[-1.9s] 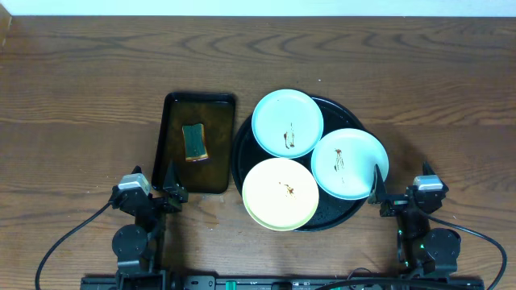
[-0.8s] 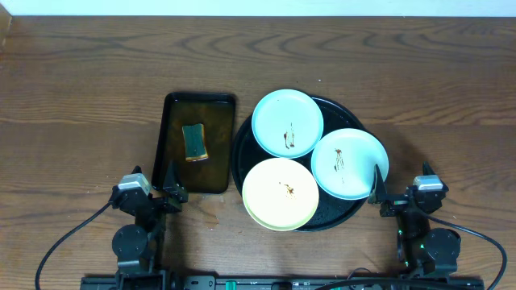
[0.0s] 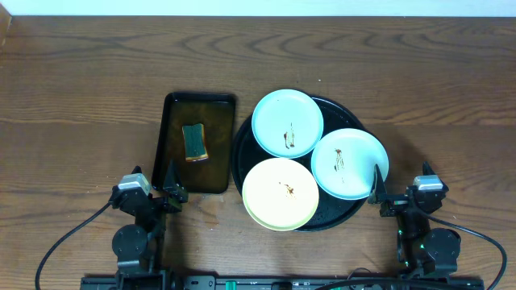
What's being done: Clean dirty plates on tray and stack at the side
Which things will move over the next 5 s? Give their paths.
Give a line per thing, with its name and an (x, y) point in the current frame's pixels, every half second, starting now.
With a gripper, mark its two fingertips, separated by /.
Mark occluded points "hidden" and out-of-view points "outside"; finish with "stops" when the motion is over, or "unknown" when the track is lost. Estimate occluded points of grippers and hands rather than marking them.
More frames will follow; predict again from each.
robot's right gripper: (377, 166)/(422, 164) (377, 166)/(422, 164) (377, 166)/(422, 164) (377, 166)/(422, 164) (392, 155)/(442, 155) (400, 137)/(455, 136) (394, 99)/(446, 96) (393, 101)/(446, 95) (382, 125)/(430, 118) (392, 129)/(440, 126) (394, 128)/(442, 128)

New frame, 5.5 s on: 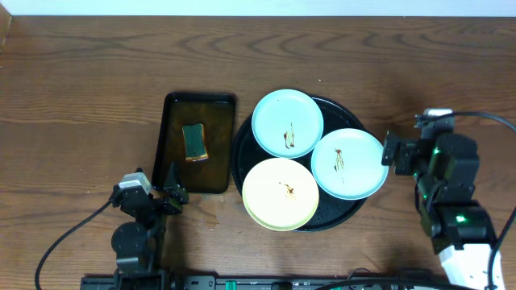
green and orange sponge: (194, 143) (194, 143) (194, 143) (194, 143) (195, 143) (197, 143) (195, 140) (192, 133) (202, 135) (247, 140) (306, 146)
robot's left gripper: (144, 171)/(173, 164) (137, 160)/(168, 148) (140, 132)/(171, 120) (173, 133)/(201, 126) (182, 143)/(203, 138) (189, 143)/(204, 141) (196, 144)/(198, 144) (190, 132)/(191, 131) (193, 135)/(195, 134) (242, 143)/(244, 143) (309, 135)/(310, 135)
robot's right gripper: (390, 131)/(438, 132) (385, 130)/(432, 129) (380, 142)/(422, 143) (379, 139)/(422, 141) (379, 139)/(422, 141) (379, 141)/(422, 143) (382, 146)/(421, 148) (388, 153)/(412, 156) (376, 158)/(387, 160) (381, 159)/(381, 159) (381, 160)/(381, 160)

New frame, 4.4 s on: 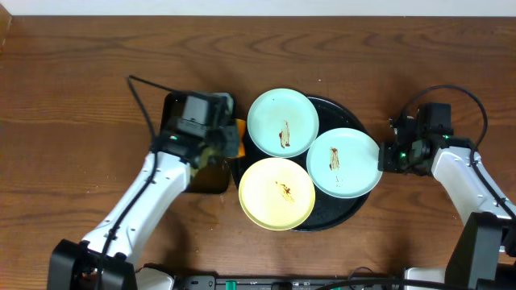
green and orange sponge: (235, 139) (294, 145) (346, 158) (338, 155) (329, 144) (297, 138) (259, 131) (244, 129) stops
light blue plate: (344, 163) (344, 163) (344, 163) (344, 158) (343, 155) (343, 158) (344, 160) (347, 161) (351, 164) (358, 176) (368, 174)
robot's left gripper: (232, 139)/(233, 139) (296, 136)/(298, 136) (343, 157)/(344, 157) (345, 167)/(346, 167) (324, 141)/(325, 141) (297, 130)/(299, 130) (240, 120)/(241, 120) stops
robot's right gripper: (381, 159)/(381, 159) (381, 160)/(381, 160) (381, 160)/(381, 160) (381, 161)/(381, 161) (380, 163)/(380, 163) (382, 162)/(382, 162) (381, 163)/(384, 163) (381, 164)/(381, 164) (395, 139)/(395, 139) (395, 158)/(395, 158) (398, 163)/(398, 163)

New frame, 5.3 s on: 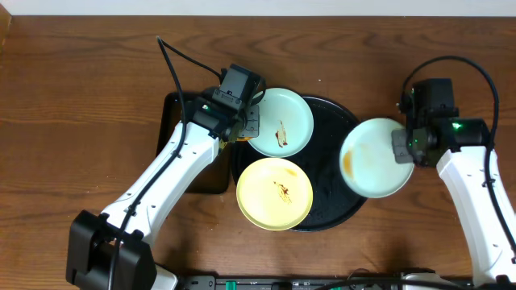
green and orange sponge: (244, 129) (244, 129) (244, 129) (244, 129) (244, 129) (248, 118) (258, 111) (283, 133) (294, 145) (285, 144) (260, 132)
light blue plate: (377, 158) (368, 135) (378, 126) (408, 138) (445, 159) stops
light blue plate: (278, 122) (278, 122) (278, 122) (278, 122) (278, 122) (278, 122) (278, 122) (278, 125) (279, 135) stops
yellow plate: (274, 194) (274, 194) (274, 194) (274, 194) (274, 194) (274, 194) (274, 194) (277, 197) (288, 206) stops
robot's left gripper: (240, 121)/(241, 121) (240, 121)/(241, 121) (240, 121)/(241, 121) (240, 121)/(241, 121) (240, 121)/(241, 121) (242, 117)/(243, 117) (260, 109)/(261, 109) (283, 128)/(285, 128) (295, 141)/(296, 141) (287, 143)/(289, 143) (260, 128)/(262, 128)
robot's right gripper: (414, 144)/(414, 144) (396, 118)/(396, 118) (401, 103)/(401, 103) (446, 113)/(446, 113) (441, 128)/(441, 128) (358, 100)/(369, 100) (308, 123)/(319, 122) (313, 129)/(313, 129) stops

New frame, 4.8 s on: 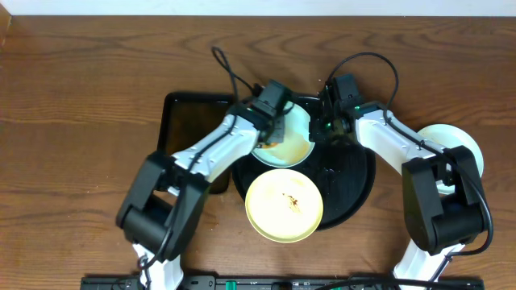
green and orange sponge: (271, 135) (243, 126) (220, 123) (197, 120) (197, 121) (197, 122) (197, 122) (196, 125) (196, 140) (198, 146) (197, 147)
light blue plate: (281, 134) (286, 134) (299, 133) (311, 131) (308, 131) (303, 130) (300, 129) (299, 130) (306, 128) (318, 119) (329, 109)
robot's left gripper: (265, 131)/(266, 131) (236, 119)/(237, 118) (193, 111)/(194, 111) (191, 112)/(192, 111) (191, 113)/(192, 113) (191, 113)/(192, 113) (191, 113)/(192, 113) (190, 115)/(192, 115) (195, 137)/(196, 137) (207, 148)/(208, 148) (191, 143)/(193, 142)
robot's right gripper: (315, 132)/(315, 132) (322, 128)/(322, 128) (362, 93)/(362, 93) (355, 111)/(361, 110) (353, 134)/(357, 135) (339, 137)/(344, 138) (337, 121)/(348, 123) (332, 133)/(332, 134) (344, 122)/(344, 122) (364, 98)/(364, 98) (369, 93)/(369, 93)

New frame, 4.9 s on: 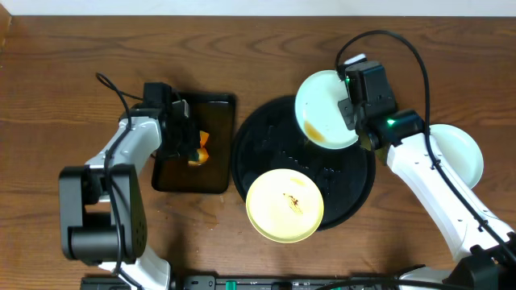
green and orange sponge: (198, 148) (194, 143) (192, 140) (193, 145) (193, 145) (193, 145) (193, 145) (194, 145) (194, 147) (195, 149) (193, 133)
light blue plate: (330, 110) (328, 105) (335, 104) (393, 118) (440, 136) (439, 152) stops
yellow plate: (285, 205) (285, 205) (285, 205) (285, 205) (285, 205) (285, 205) (285, 205) (284, 202) (284, 183) (283, 164) (285, 162)
robot's left gripper: (193, 147)/(195, 147) (188, 138)/(191, 137) (187, 138)/(191, 137) (184, 139)/(194, 136) (183, 139)/(195, 135) (183, 139)/(195, 135) (182, 140)/(196, 135) (182, 141)/(196, 136) (182, 142)/(197, 137) (193, 151)/(199, 150) (192, 135)/(194, 135)
robot's right gripper: (366, 94)/(366, 94) (366, 85)/(366, 85) (359, 79)/(359, 79) (441, 116)/(441, 116) (493, 156)/(493, 156) (434, 137)/(446, 145) (330, 165)/(344, 165) (316, 193)/(318, 193) (313, 165)/(313, 165) (318, 159)/(318, 159) (321, 158)/(321, 158)

